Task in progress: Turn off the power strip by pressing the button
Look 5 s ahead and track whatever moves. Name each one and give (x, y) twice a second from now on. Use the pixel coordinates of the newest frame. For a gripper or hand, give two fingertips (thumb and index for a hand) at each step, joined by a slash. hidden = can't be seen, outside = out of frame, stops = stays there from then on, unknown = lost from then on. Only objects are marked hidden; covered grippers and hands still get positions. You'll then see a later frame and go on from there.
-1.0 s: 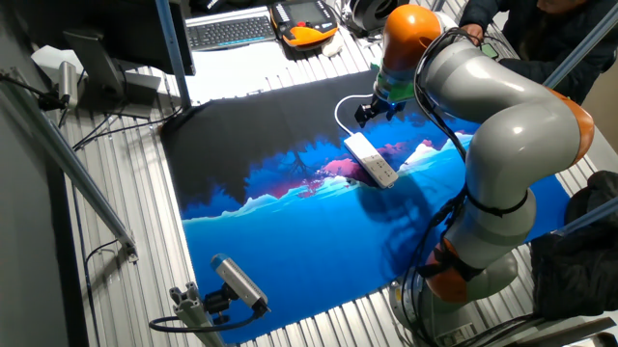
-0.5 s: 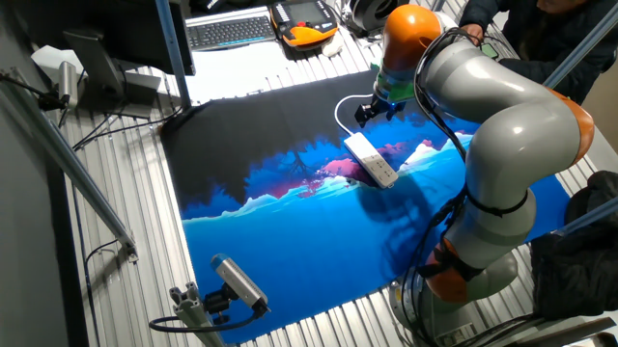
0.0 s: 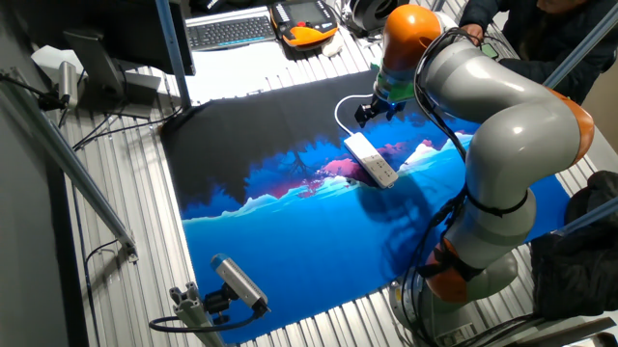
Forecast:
human hand on the left: (479, 41)/(474, 45) (480, 40)/(475, 44) (480, 40)/(475, 44) (480, 40)/(475, 44) (481, 39)/(476, 43) (480, 40)/(475, 44) (478, 41)/(473, 45) (455, 39)/(447, 41) (449, 42)/(440, 43) stops
gripper: (362, 124)/(386, 118) (365, 124)/(383, 121) (370, 125)/(378, 123) (374, 124)/(374, 124) (374, 124)/(374, 124) (374, 125)/(374, 125) (370, 125)/(372, 124) (351, 128)/(362, 124) (348, 139)/(360, 134) (346, 147)/(358, 143) (344, 153)/(356, 149)

